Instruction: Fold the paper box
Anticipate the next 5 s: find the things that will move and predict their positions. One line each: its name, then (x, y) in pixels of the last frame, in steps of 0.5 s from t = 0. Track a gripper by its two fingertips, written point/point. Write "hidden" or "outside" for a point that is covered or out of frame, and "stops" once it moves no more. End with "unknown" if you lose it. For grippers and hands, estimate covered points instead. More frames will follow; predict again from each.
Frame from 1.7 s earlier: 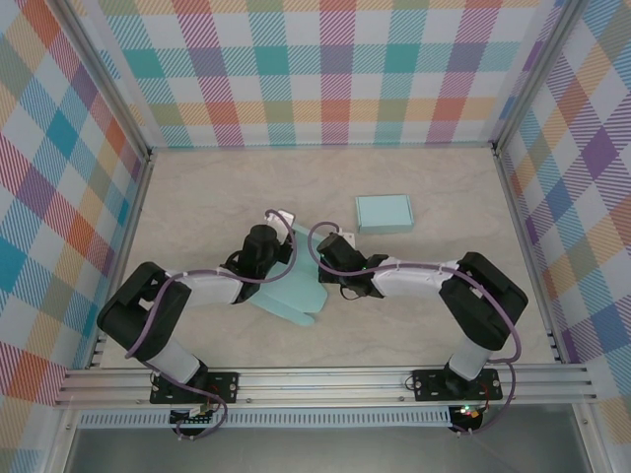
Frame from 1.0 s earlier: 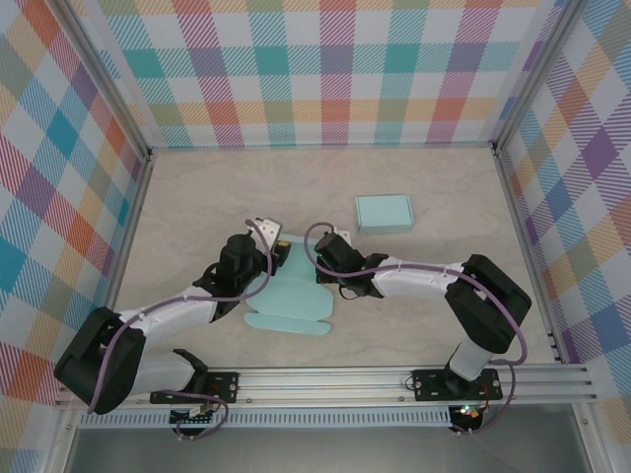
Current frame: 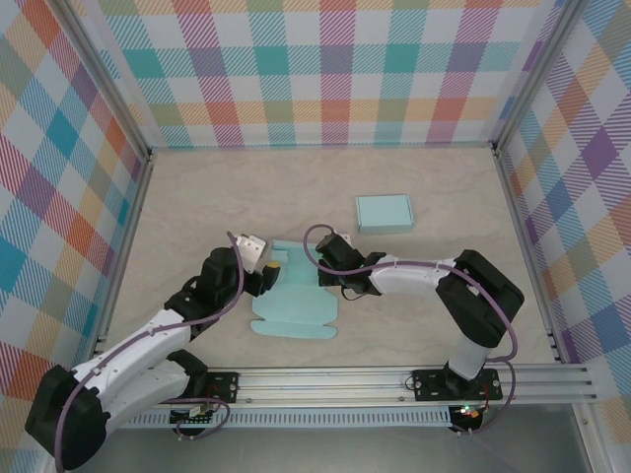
light blue paper box: (295, 288) (292, 284) (289, 279) (288, 272) (284, 265) (284, 274) (304, 290) (333, 305) (337, 293) (340, 294) (324, 289)
robot's left gripper: (251, 252)/(274, 264) (256, 254)/(272, 261) (262, 249)/(263, 249) (265, 239)/(265, 239) (257, 226)/(258, 226) (251, 235)/(261, 234) (257, 241)/(286, 238) (248, 244)/(283, 238) (238, 246)/(274, 240) (222, 245)/(260, 238) (223, 247)/(261, 241)
robot's right gripper: (326, 270)/(328, 270) (323, 266)/(325, 266) (319, 264)/(321, 264) (319, 263)/(321, 263) (311, 256)/(313, 256) (311, 260)/(313, 260) (335, 276)/(337, 276) (353, 288)/(355, 288) (361, 281)/(363, 280) (365, 285)/(372, 278) (337, 280)/(364, 266)

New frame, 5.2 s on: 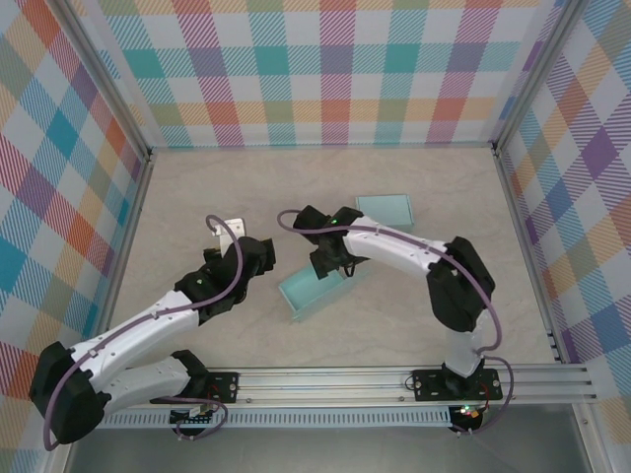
light blue paper box: (317, 288) (317, 288) (320, 286) (332, 276) (344, 266) (349, 263) (349, 261) (349, 261) (349, 261) (351, 259) (359, 246)
robot's left gripper: (223, 247)/(262, 242) (227, 245)/(261, 243) (249, 258)/(276, 258) (256, 284)/(279, 282) (294, 289)/(316, 288) (288, 259)/(311, 258) (263, 230)/(289, 237) (298, 221)/(315, 241) (319, 212)/(328, 233) (324, 224)/(328, 236) (327, 230)/(327, 231)
robot's right gripper: (328, 268)/(360, 254) (354, 245)/(394, 238) (366, 313)/(396, 317) (350, 299)/(372, 305) (349, 254)/(369, 262) (391, 249)/(417, 259) (403, 274)/(434, 289) (413, 272)/(443, 288) (417, 278)/(440, 299) (420, 277)/(440, 301) (401, 264)/(432, 278)

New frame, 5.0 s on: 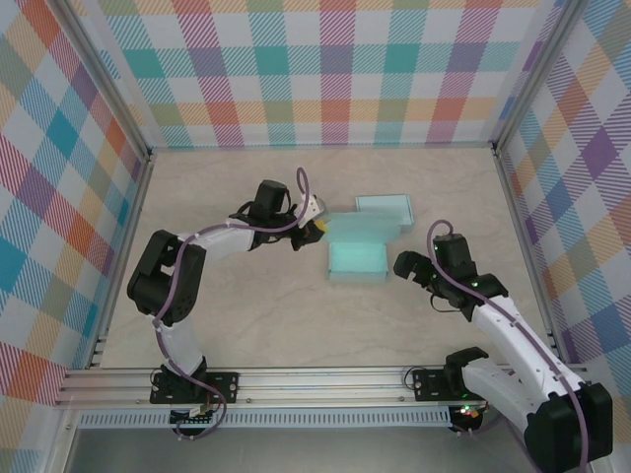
light blue paper box: (359, 246) (348, 252) (339, 256) (340, 255) (340, 254) (340, 251) (338, 251) (337, 248) (339, 244) (340, 240) (342, 239)
robot's left gripper: (326, 230)/(327, 232) (317, 238)/(317, 240) (305, 238)/(305, 240) (306, 240)/(306, 241) (307, 233)/(308, 236) (306, 230)/(311, 237) (293, 228)/(302, 236) (302, 233)/(303, 234) (313, 223)/(313, 224) (315, 222)/(315, 223) (313, 233)/(314, 233)
robot's right gripper: (401, 264)/(432, 278) (400, 243)/(431, 253) (376, 236)/(406, 236) (366, 236)/(384, 233) (367, 230)/(377, 228) (371, 232)/(379, 231) (373, 235)/(381, 234) (372, 239)/(375, 239) (366, 236)/(368, 236) (362, 231)/(364, 231) (360, 235)/(363, 234)

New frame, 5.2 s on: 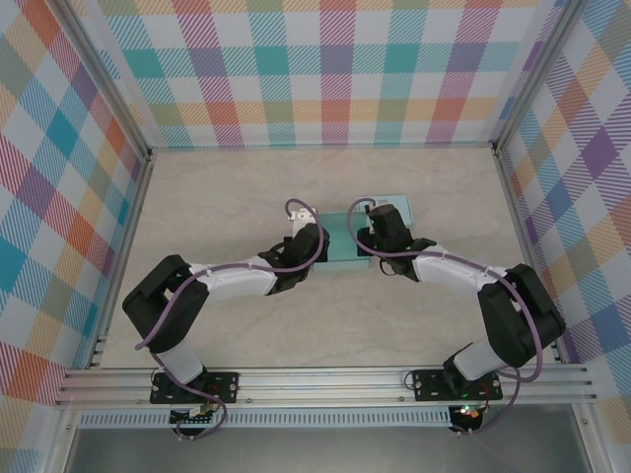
light blue paper box: (342, 241) (344, 250) (342, 249) (341, 249) (340, 249) (339, 249) (340, 250) (340, 257) (338, 257) (335, 255) (331, 253)
robot's left gripper: (314, 234)/(315, 234) (316, 248)/(318, 248) (307, 259)/(316, 259) (294, 259)/(319, 261) (276, 264)/(312, 268) (264, 225)/(301, 226) (282, 237)/(316, 241) (277, 252)/(310, 253) (280, 253)/(308, 252) (288, 240)/(314, 239) (293, 247)/(309, 246)
robot's right gripper: (360, 236)/(363, 236) (362, 248)/(364, 247) (359, 252)/(364, 252) (359, 256)/(377, 255) (377, 254)/(406, 254) (366, 218)/(402, 221) (354, 237)/(385, 238) (355, 253)/(384, 256) (352, 255)/(380, 259) (353, 246)/(384, 252) (355, 248)/(379, 261)

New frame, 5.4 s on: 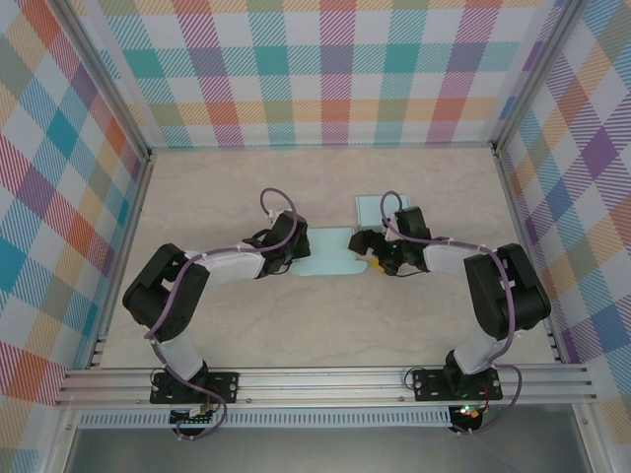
light blue paper box: (328, 251) (322, 246) (322, 246) (322, 245) (328, 245) (332, 246) (332, 248) (332, 250) (331, 253) (334, 270) (334, 280)
robot's left gripper: (297, 241)/(298, 241) (293, 239)/(293, 239) (293, 239)/(294, 238) (276, 234)/(298, 231) (282, 235)/(308, 261) (301, 249)/(313, 282) (303, 246)/(310, 274) (304, 250)/(307, 270) (305, 253)/(307, 267) (302, 267)/(303, 282) (306, 276)/(307, 291)
robot's right gripper: (349, 248)/(369, 262) (343, 243)/(358, 256) (339, 240)/(346, 249) (340, 239)/(345, 246) (352, 234)/(356, 243) (355, 242)/(358, 252) (355, 244)/(358, 255) (355, 245)/(358, 256) (354, 245)/(359, 259) (372, 239)/(383, 263) (384, 246)/(406, 259)

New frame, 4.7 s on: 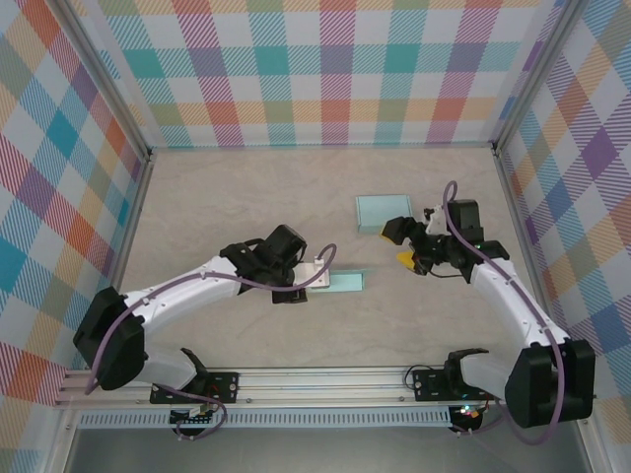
robot's left gripper: (303, 278)/(304, 292) (306, 270)/(308, 292) (299, 249)/(305, 276) (275, 251)/(289, 263) (280, 262)/(294, 275) (287, 261)/(299, 271) (291, 260)/(300, 267) (292, 265)/(297, 268) (292, 262)/(297, 266) stops
robot's right gripper: (380, 235)/(396, 256) (376, 255)/(400, 263) (367, 255)/(392, 255) (361, 262)/(382, 258) (356, 261)/(377, 257) (354, 263)/(374, 258) (356, 264)/(370, 260) (357, 264)/(368, 261) (356, 265)/(374, 260) (358, 268)/(375, 263) (361, 268)/(369, 266)

